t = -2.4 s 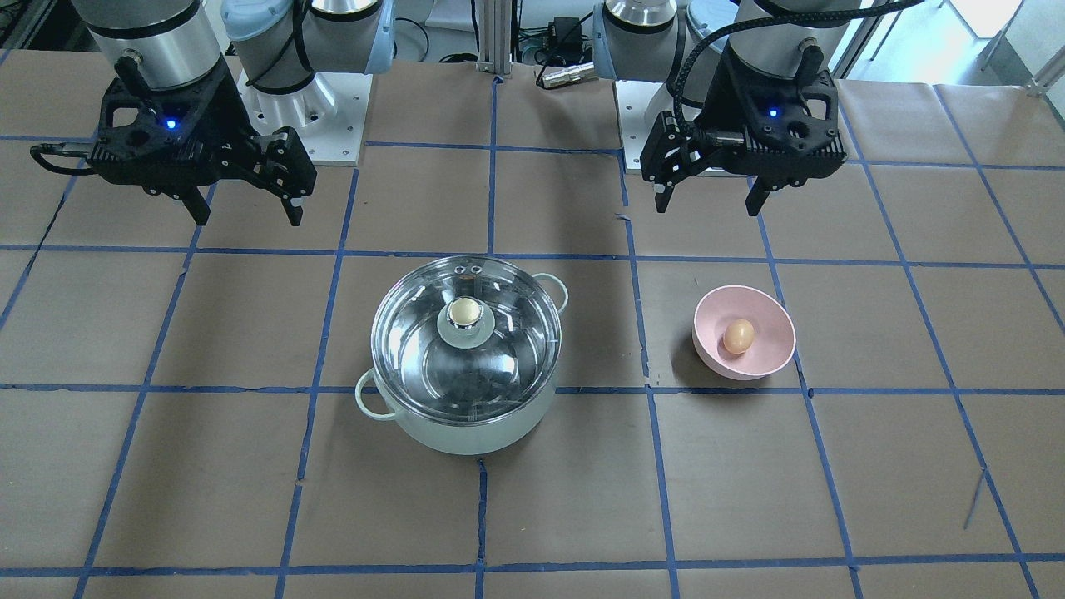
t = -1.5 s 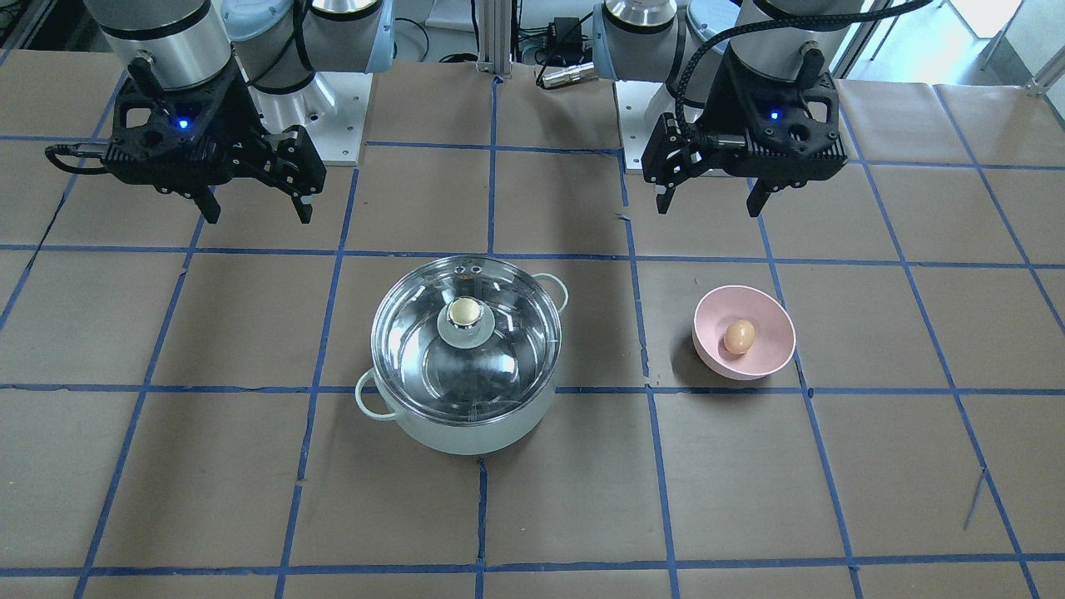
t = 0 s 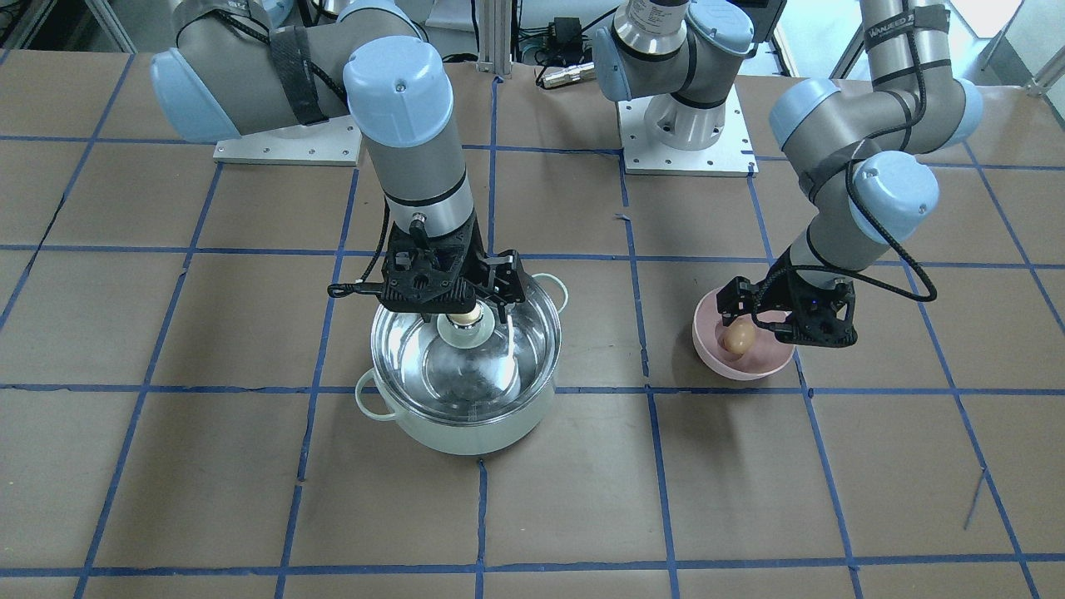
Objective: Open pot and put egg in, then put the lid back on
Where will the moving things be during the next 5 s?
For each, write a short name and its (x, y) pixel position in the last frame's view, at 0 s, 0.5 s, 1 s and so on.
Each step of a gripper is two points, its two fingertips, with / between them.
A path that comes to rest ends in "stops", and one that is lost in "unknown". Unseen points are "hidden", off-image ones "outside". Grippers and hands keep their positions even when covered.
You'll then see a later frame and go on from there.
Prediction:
glass pot lid: (466, 336) (439, 324) (412, 312) (371, 295) (316, 273) (260, 251) (257, 250) (248, 250) (232, 251) (217, 251) (213, 251)
brown egg: (739, 334) (739, 336) (739, 337) (739, 338) (739, 338) (739, 338) (742, 335) (687, 339) (585, 346) (484, 354) (462, 360)
robot's left gripper: (782, 328)/(725, 324) (771, 339)/(716, 335) (768, 341)/(714, 337) (760, 339)/(710, 336) (746, 338)/(718, 336) (744, 338)/(718, 336) (754, 341)/(726, 339) (748, 325)/(716, 324) (610, 335)/(575, 333) (480, 357)/(446, 353) (479, 357)/(448, 352)
robot's right gripper: (502, 322)/(433, 321) (489, 328)/(450, 327) (459, 313)/(420, 313) (351, 251)/(306, 253) (284, 235)/(239, 238) (273, 231)/(228, 234) (272, 230)/(227, 233) (254, 232)/(209, 236) (224, 234)/(178, 238) stops

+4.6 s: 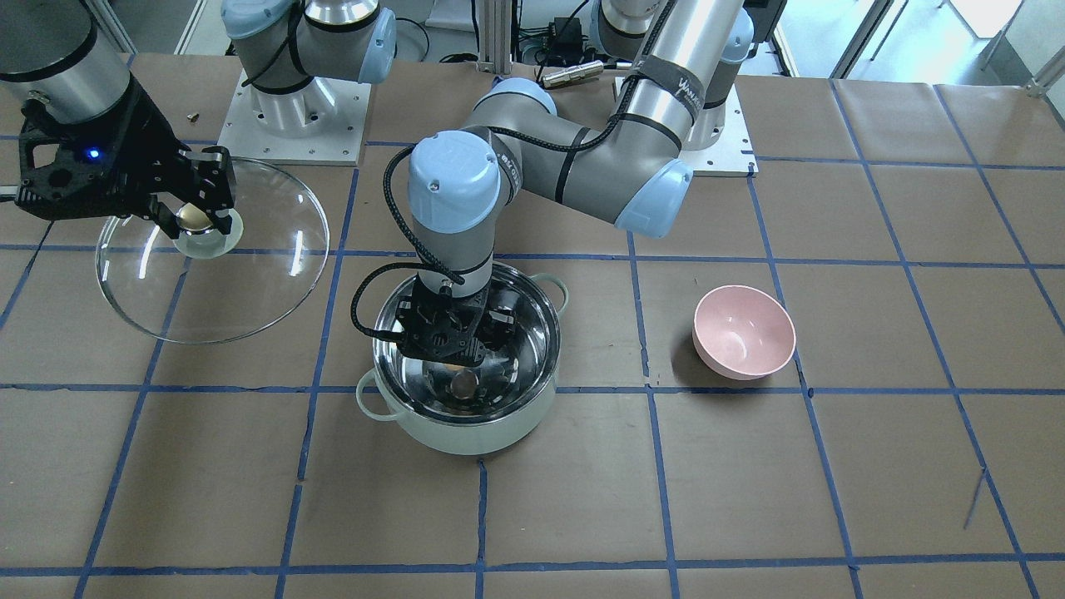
glass pot lid: (213, 251) (213, 251) (231, 255) (287, 268) (343, 281) (388, 294) (433, 308) (478, 321) (473, 323) stops
robot's left gripper: (475, 359)/(442, 355) (480, 357)/(449, 352) (500, 343)/(436, 332) (604, 247)/(527, 239) (710, 225)/(629, 217) (762, 227)/(678, 216) stops
robot's right gripper: (223, 234)/(178, 238) (223, 234)/(178, 238) (224, 234)/(179, 238) (247, 230)/(202, 233) (361, 261)/(318, 264) (444, 283)/(403, 283) (496, 296)/(456, 296) (497, 301)/(458, 302) (492, 302)/(453, 306) stops

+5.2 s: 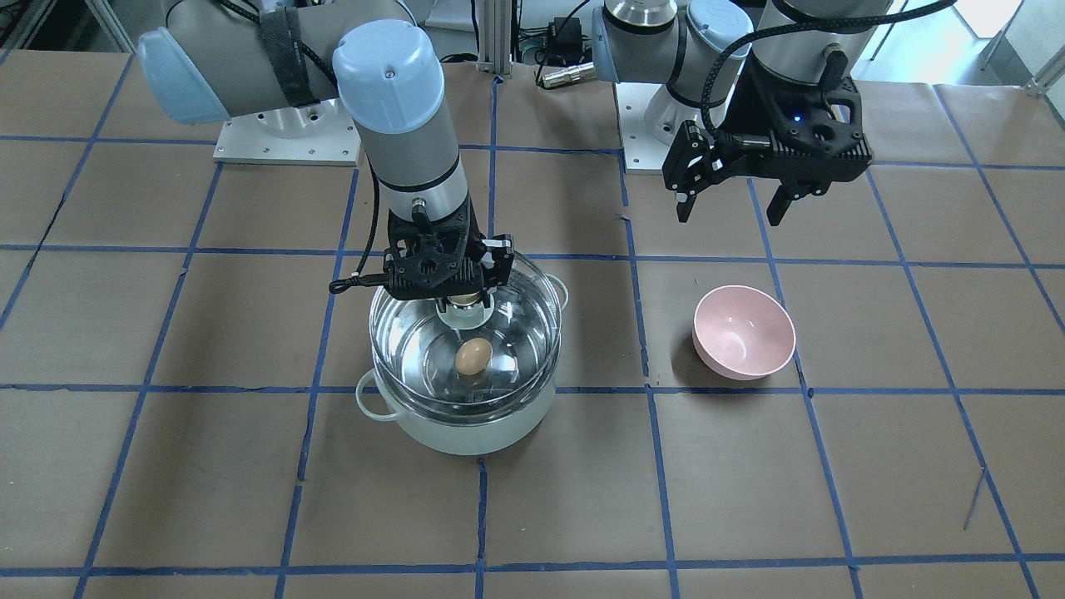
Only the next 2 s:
robot's right gripper: (485, 306)/(446, 310) (485, 308)/(447, 312) (488, 316)/(450, 320) (494, 314)/(437, 320) (479, 316)/(406, 323)

